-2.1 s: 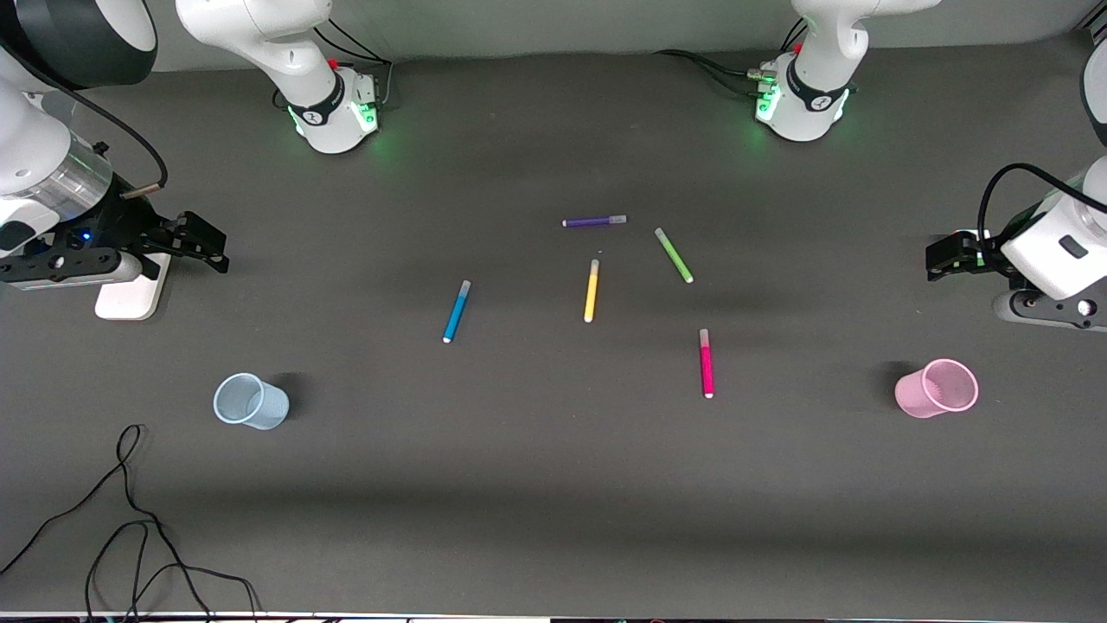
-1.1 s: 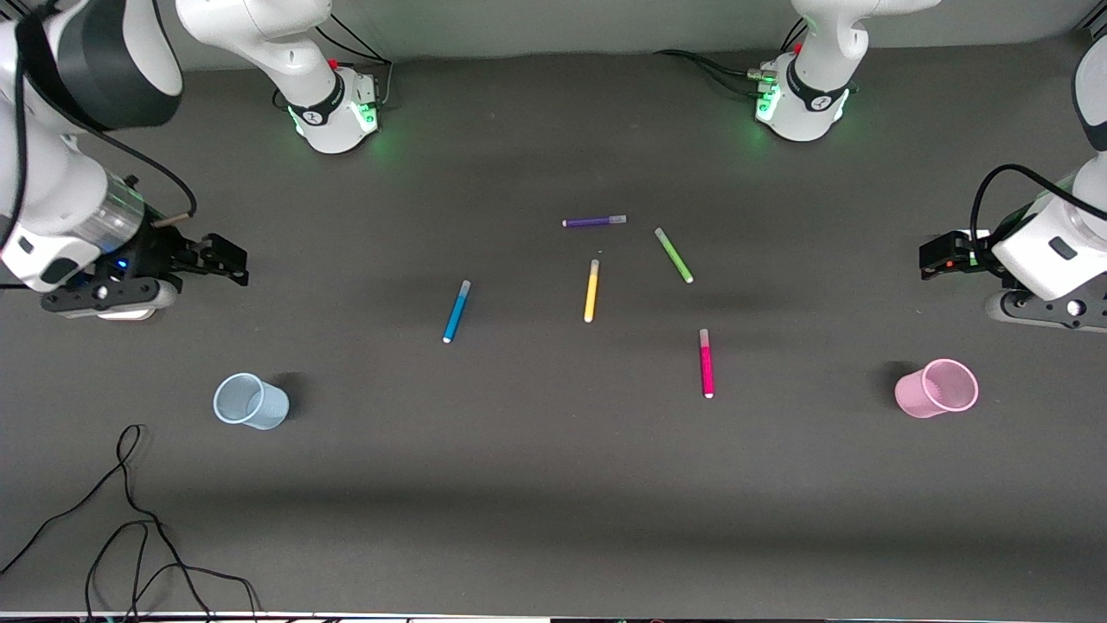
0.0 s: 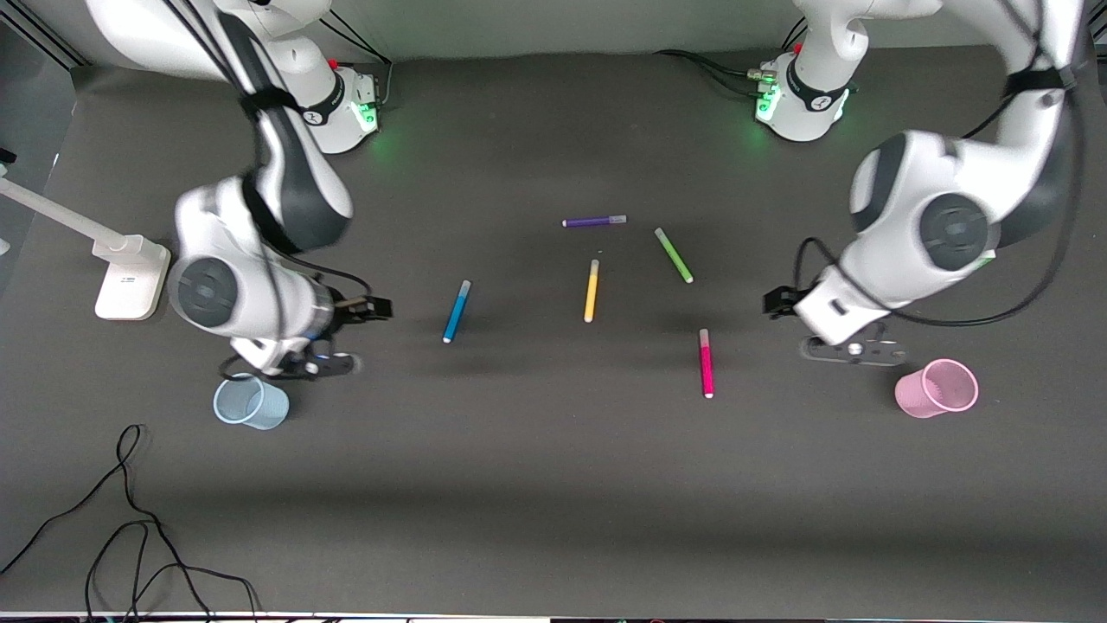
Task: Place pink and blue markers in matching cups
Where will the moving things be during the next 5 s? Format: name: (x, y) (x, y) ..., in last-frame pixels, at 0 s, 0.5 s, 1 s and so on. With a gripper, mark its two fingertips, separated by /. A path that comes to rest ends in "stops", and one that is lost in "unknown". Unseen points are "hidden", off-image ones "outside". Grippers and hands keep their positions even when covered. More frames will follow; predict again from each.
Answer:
blue marker: (457, 311) (457, 311) (457, 311) (455, 312) (453, 312) (458, 310) (399, 325) (283, 358) hidden hidden hidden
pink marker: (706, 363) (706, 363) (706, 363) (706, 363) (706, 364) (707, 365) (723, 370) hidden (944, 400) (950, 394) (950, 386)
robot's left gripper: (776, 313)/(832, 318) (715, 326)/(765, 329) (678, 346)/(723, 348) (667, 356)/(709, 359) (681, 364)/(721, 367) (695, 375)/(707, 376) (702, 382)/(711, 383) (791, 373)/(801, 375) (916, 391)/(926, 397) (931, 409)/(940, 417) (933, 387)/(940, 395)
robot's right gripper: (331, 321)/(382, 315) (389, 340)/(433, 339) (443, 336)/(484, 341) (438, 334)/(476, 340) (438, 333)/(468, 338) (449, 334)/(457, 335) (395, 351)/(403, 352) (273, 390)/(284, 391) (165, 438)/(177, 437) (195, 454)/(207, 453) (220, 435)/(231, 434)

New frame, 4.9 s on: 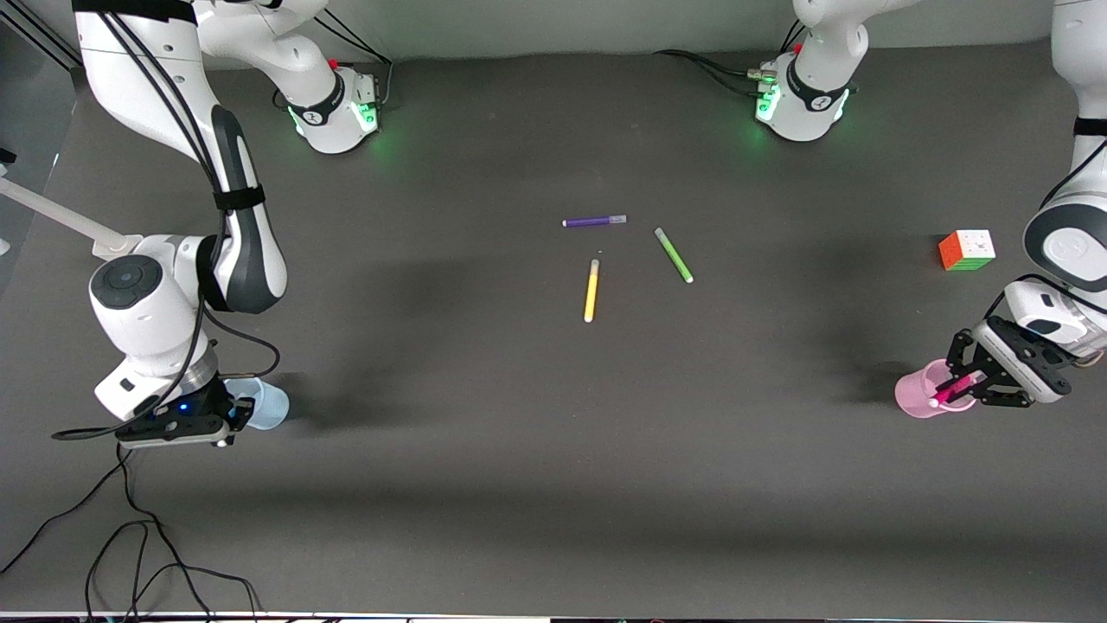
blue marker: hidden (218, 398) (223, 399) (231, 404) (239, 407) stops
pink marker: (957, 388) (932, 381) (938, 383) (941, 386) (941, 390) stops
robot's left gripper: (939, 390)/(947, 399) (910, 384)/(917, 393) (921, 386)/(927, 394) (922, 387)/(928, 396) (928, 390)/(934, 399) (926, 386)/(939, 407) (929, 374)/(962, 422) (962, 369)/(1007, 420) (943, 317)/(1003, 354) (906, 287)/(973, 304) (883, 246)/(955, 256)
robot's right gripper: (218, 440)/(228, 439) (222, 428)/(232, 427) (222, 427)/(234, 427) (203, 428)/(248, 424) (187, 421)/(246, 417) (154, 369)/(219, 362) (144, 288)/(210, 274) (124, 250)/(190, 235) stops

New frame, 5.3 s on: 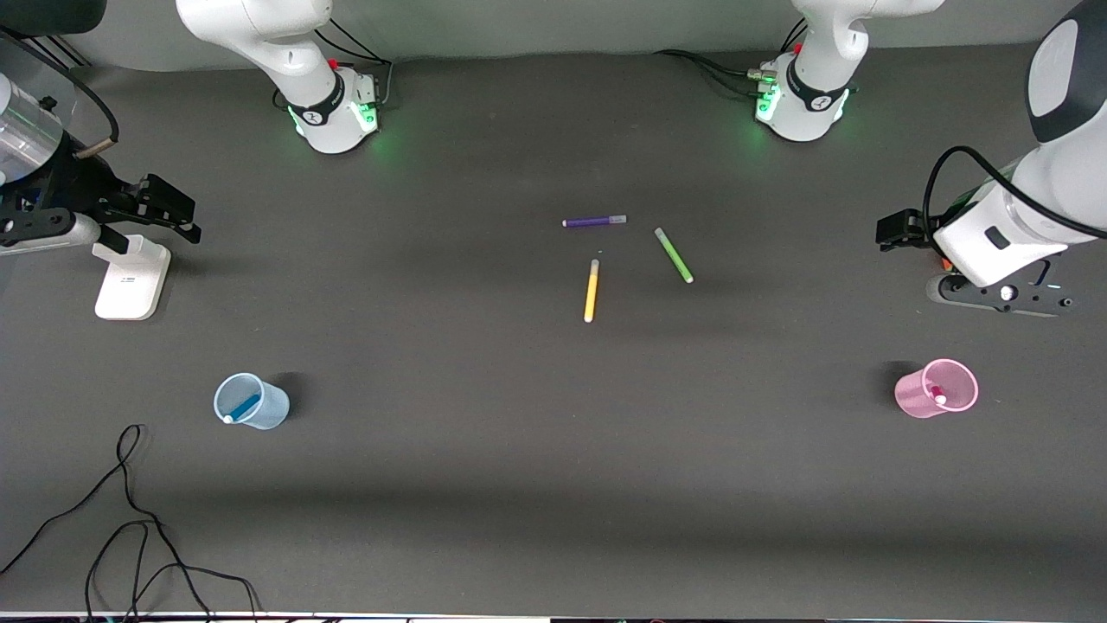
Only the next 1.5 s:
robot's left gripper: (886, 244)/(957, 253) (886, 242)/(958, 250) (910, 271)/(990, 279) (917, 271)/(992, 275)
robot's right gripper: (131, 248)/(197, 239) (147, 257)/(211, 248) stops

